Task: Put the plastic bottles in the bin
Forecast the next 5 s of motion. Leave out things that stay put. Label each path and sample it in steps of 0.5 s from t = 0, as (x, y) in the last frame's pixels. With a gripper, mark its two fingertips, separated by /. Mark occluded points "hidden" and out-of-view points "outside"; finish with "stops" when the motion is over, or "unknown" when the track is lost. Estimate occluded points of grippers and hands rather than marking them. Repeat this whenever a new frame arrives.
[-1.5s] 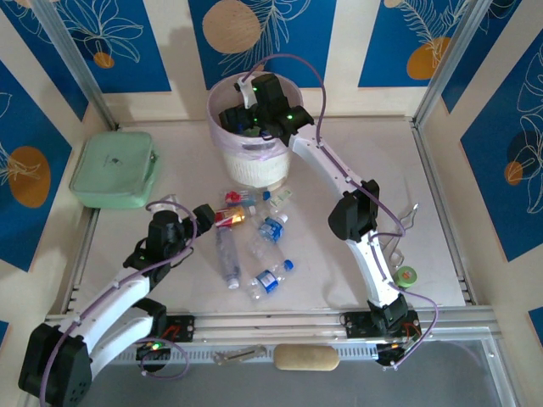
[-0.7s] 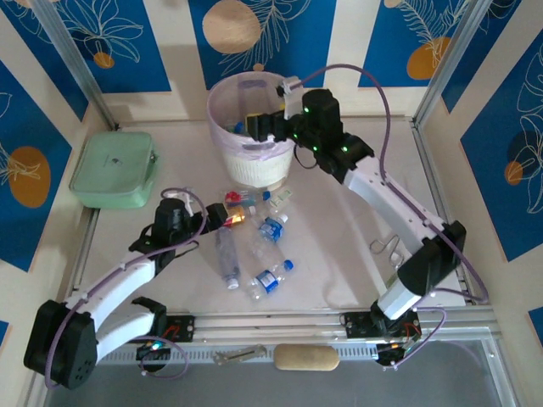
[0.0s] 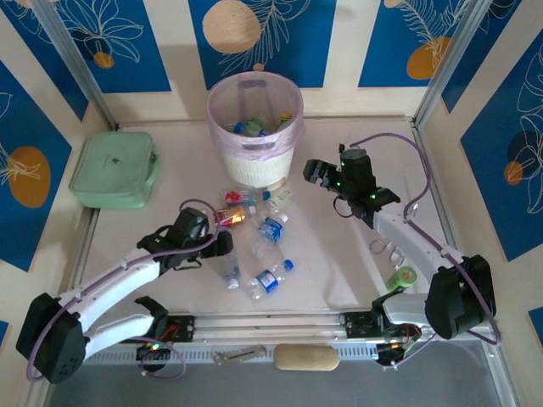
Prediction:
clear unlabelled bottle: (227, 255) (229, 255) (231, 255) (232, 254) (227, 242) (229, 195) (245, 124) (251, 84) (253, 109) (252, 114) (252, 114)
robot's left gripper: (200, 247)/(227, 242) (214, 248)/(239, 250) (219, 251)/(241, 254) (224, 248)/(241, 251) (219, 237)/(233, 240) (222, 183)/(238, 186) (241, 113)/(258, 119) (244, 72)/(260, 77) (247, 101)/(262, 105) (244, 104)/(267, 112) (241, 105)/(270, 113)
robot's right gripper: (311, 167)/(338, 174) (311, 165)/(336, 175) (310, 165)/(335, 175) (311, 164)/(336, 175) (311, 164)/(336, 175) (310, 165)/(335, 175) (309, 172)/(333, 183) (311, 173)/(335, 185) stops

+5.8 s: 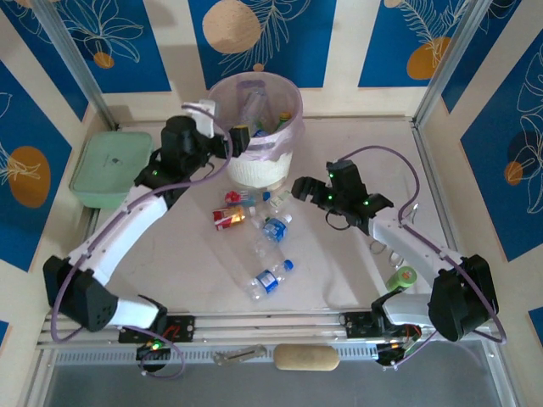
clear unlabelled bottle: (251, 114) (250, 114) (250, 114) (250, 114) (250, 114) (250, 114) (250, 114) (250, 114) (250, 114) (250, 114) (239, 115)
blue-label bottle with blue cap: (268, 281) (268, 281) (264, 280) (260, 278) (259, 277) (256, 269) (252, 239) (260, 176) (279, 102) (279, 98) (273, 109)
robot's left gripper: (212, 122)/(243, 127) (190, 188)/(218, 183) (187, 189)/(214, 182) (182, 189)/(209, 182) (181, 190)/(208, 183) (178, 191)/(205, 183) (171, 196)/(197, 185) (177, 211)/(197, 195) (190, 208)/(208, 194) stops
robot's right gripper: (298, 189)/(323, 198) (276, 254)/(306, 258) (259, 283)/(291, 280) (245, 284)/(275, 276) (246, 282)/(272, 273) (251, 279)/(267, 273) (244, 239)/(258, 234) (247, 178)/(259, 175) (269, 101)/(282, 100) (271, 91)/(285, 89) (259, 115)/(276, 109)

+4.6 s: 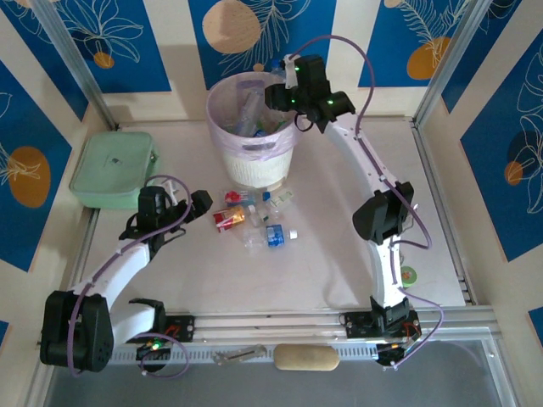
clear unlabelled bottle: (249, 114) (236, 115) (228, 121) stops
blue-label bottle with blue cap: (278, 98) (271, 112) (273, 121) stops
red and gold bottle: (232, 217) (232, 217) (232, 217) (232, 217) (233, 218) (234, 220) (235, 222) (235, 222) (234, 221) (232, 209) (234, 174)
robot's left gripper: (188, 209)/(208, 197) (188, 210)/(208, 198) (189, 210)/(209, 198) (190, 207)/(212, 197) (204, 214)/(226, 209) (226, 207)/(249, 210) (224, 224)/(244, 230) (228, 221)/(245, 229) (230, 222)/(244, 229) (227, 207)/(241, 214) (229, 169)/(244, 176)
robot's right gripper: (269, 95)/(283, 93) (259, 114)/(278, 107) (253, 102)/(282, 93) (253, 103)/(284, 93) (279, 162)/(308, 159) (294, 175)/(321, 179) (291, 175)/(317, 180) stops

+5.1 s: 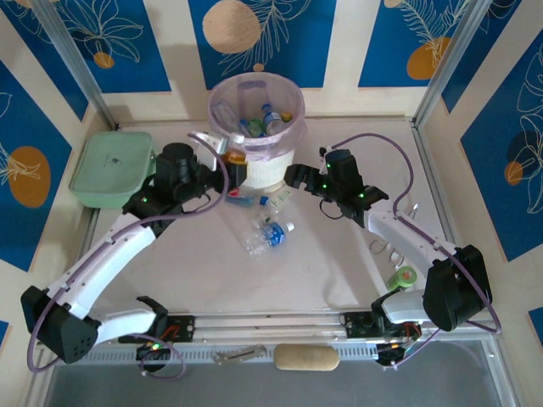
red and gold bottle: (234, 166) (266, 92) (269, 105) (272, 119) (275, 127) stops
blue-label bottle with white cap: (268, 237) (268, 237) (268, 237) (268, 237) (268, 237) (268, 237) (268, 237) (265, 232) (261, 226) stops
robot's left gripper: (231, 158)/(246, 165) (261, 86)/(277, 94) (281, 103)/(295, 108) (279, 109)/(294, 114) (270, 105)/(296, 114) (240, 111)/(269, 121) (206, 185)/(235, 186) (192, 190)/(221, 188) (192, 190)/(221, 188) (193, 192)/(221, 189) (190, 198)/(218, 194)
robot's right gripper: (291, 173)/(316, 180) (295, 177)/(321, 184) (303, 176)/(328, 184) (303, 177)/(328, 185) (302, 177)/(327, 186) (285, 200)/(311, 207) (271, 240)/(299, 249) (255, 236)/(283, 246) (253, 223)/(280, 234) (245, 229)/(272, 225) (238, 236)/(254, 215)

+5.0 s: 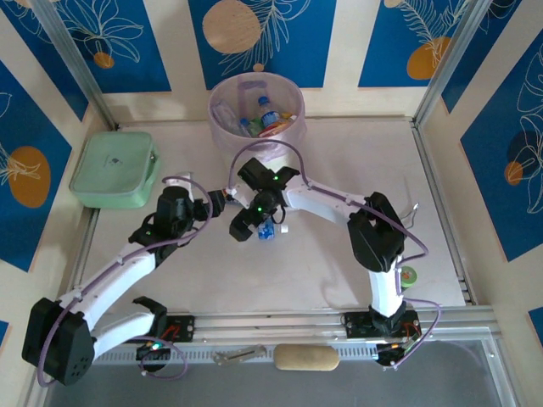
blue-label bottle with white cap: (259, 229) (261, 234) (263, 239) (260, 244) (260, 227) (266, 167) (279, 84) (266, 84) (257, 114) stops
robot's left gripper: (190, 198)/(218, 193) (185, 200)/(214, 196) (184, 196)/(211, 189) (182, 196)/(208, 188) (172, 196)/(198, 186) (179, 207)/(202, 194) (196, 209)/(216, 199) (196, 210)/(217, 202) (197, 211)/(218, 203) (197, 211)/(218, 203) (196, 200)/(218, 192)
robot's right gripper: (238, 236)/(254, 215) (247, 249)/(259, 224) (251, 256)/(260, 231) (250, 251)/(256, 236) (244, 232)/(252, 217) (247, 165)/(259, 154) (263, 76)/(279, 70) (254, 77)/(268, 74) (244, 92)/(263, 88) (240, 87)/(264, 80) (261, 109)/(290, 101)

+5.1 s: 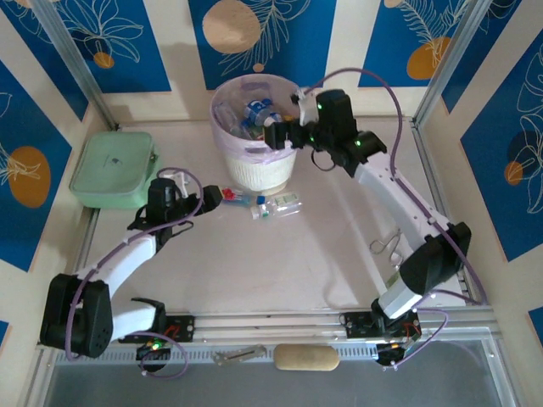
clear bottle with pale green label: (277, 206) (277, 206) (275, 206) (273, 207) (274, 207) (274, 207) (276, 207) (278, 207) (289, 204) (311, 182) (327, 154)
robot's left gripper: (196, 199)/(218, 192) (200, 198)/(220, 188) (200, 197)/(220, 186) (199, 200)/(219, 189) (200, 200)/(220, 190) (200, 202)/(220, 192) (200, 203)/(220, 192) (200, 203)/(220, 193) (200, 203)/(220, 193) (191, 201)/(212, 190) (177, 203)/(196, 190)
robot's right gripper: (268, 131)/(295, 123) (273, 205)/(295, 195) (261, 206)/(279, 190) (260, 205)/(276, 187) (252, 200)/(279, 188) (265, 206)/(294, 203) (269, 199)/(296, 200) (276, 203)/(295, 203) (282, 204)/(298, 204) (306, 179)/(323, 181) (318, 118)/(336, 119)

